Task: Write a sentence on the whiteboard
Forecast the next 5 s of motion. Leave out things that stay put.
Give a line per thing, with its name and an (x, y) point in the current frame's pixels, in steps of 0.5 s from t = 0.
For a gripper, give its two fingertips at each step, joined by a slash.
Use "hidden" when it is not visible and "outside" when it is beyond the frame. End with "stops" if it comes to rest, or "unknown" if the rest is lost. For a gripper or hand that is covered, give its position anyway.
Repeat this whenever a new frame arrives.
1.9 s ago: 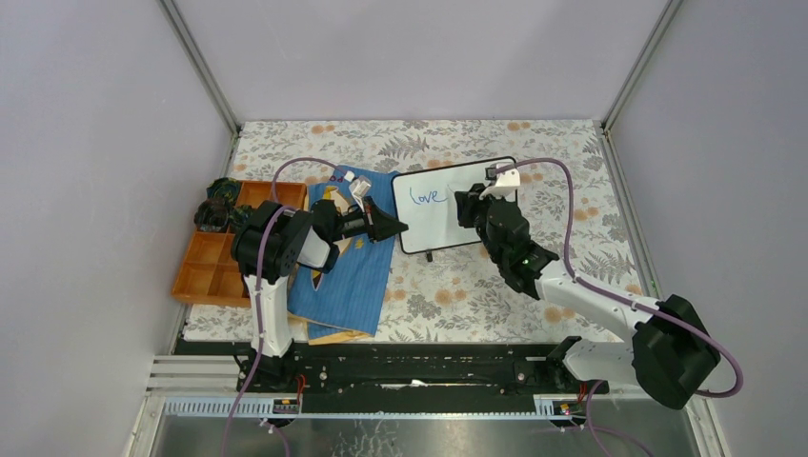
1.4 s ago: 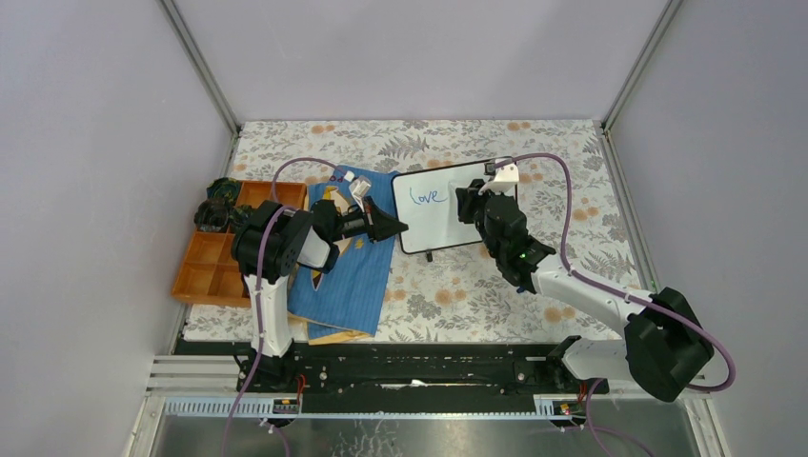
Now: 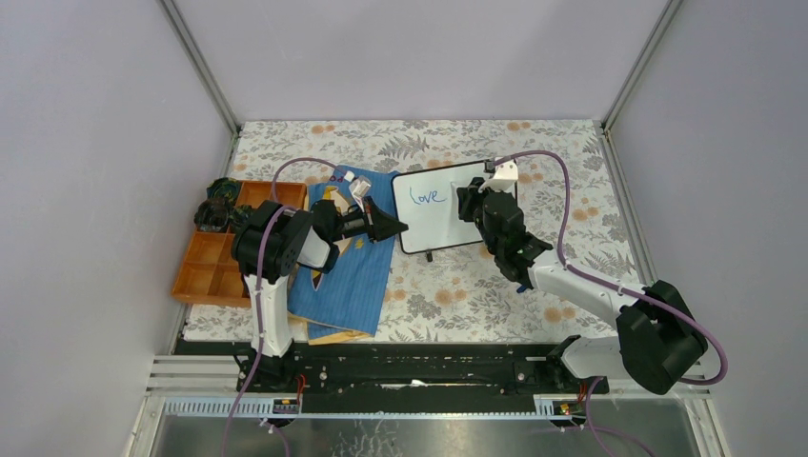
blue whiteboard marker: (463, 193) (466, 203) (466, 205) (466, 203) (467, 200) (468, 198) (469, 201) stops
robot's right gripper: (461, 189)/(464, 189) (464, 199)/(466, 199) (463, 203)/(465, 203) (464, 199)/(466, 199) (465, 195)/(467, 195) (466, 194)/(468, 194) (467, 195)/(469, 195) (469, 201)/(472, 202) stops

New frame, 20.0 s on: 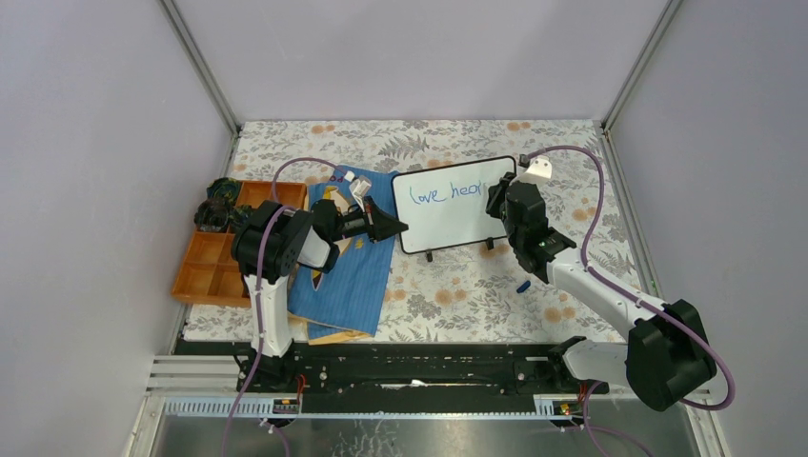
blue whiteboard marker: (494, 192) (493, 193) (494, 195) (494, 197) (497, 198) (499, 201) (474, 223) (453, 240) stops
robot's right gripper: (493, 188)/(496, 189) (492, 190)/(494, 190) (494, 192)/(496, 193) (494, 193)/(496, 194) (490, 194)/(493, 195) (502, 191)/(505, 192) (458, 227)/(461, 227) (448, 235)/(450, 234) (445, 237)/(447, 236) (440, 238)/(442, 237) (447, 238)/(449, 237)

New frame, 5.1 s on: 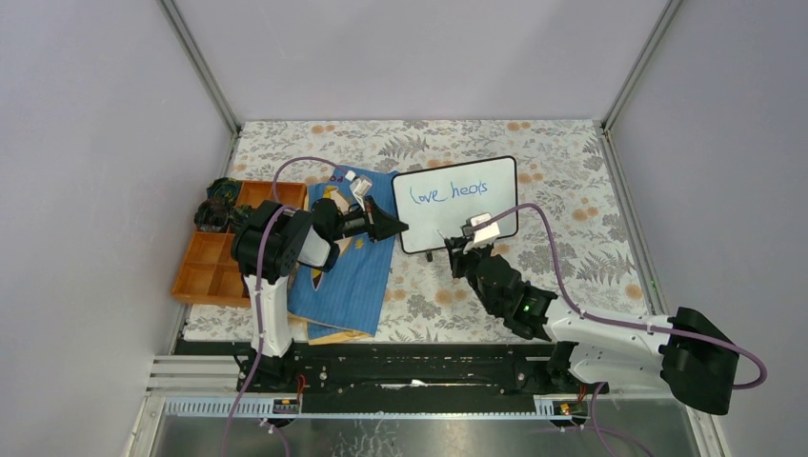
blue whiteboard marker: (452, 245) (453, 242) (454, 239) (456, 236) (448, 239) (443, 245) (441, 242) (437, 238) (433, 235) stops
robot's right gripper: (448, 239)/(450, 238) (466, 227)/(469, 227) (486, 206)/(489, 206) (453, 231)/(455, 230) (445, 233)/(447, 232) (438, 239)/(440, 238) (437, 239)/(439, 239) (432, 234)/(434, 234) (431, 230)/(434, 230) stops

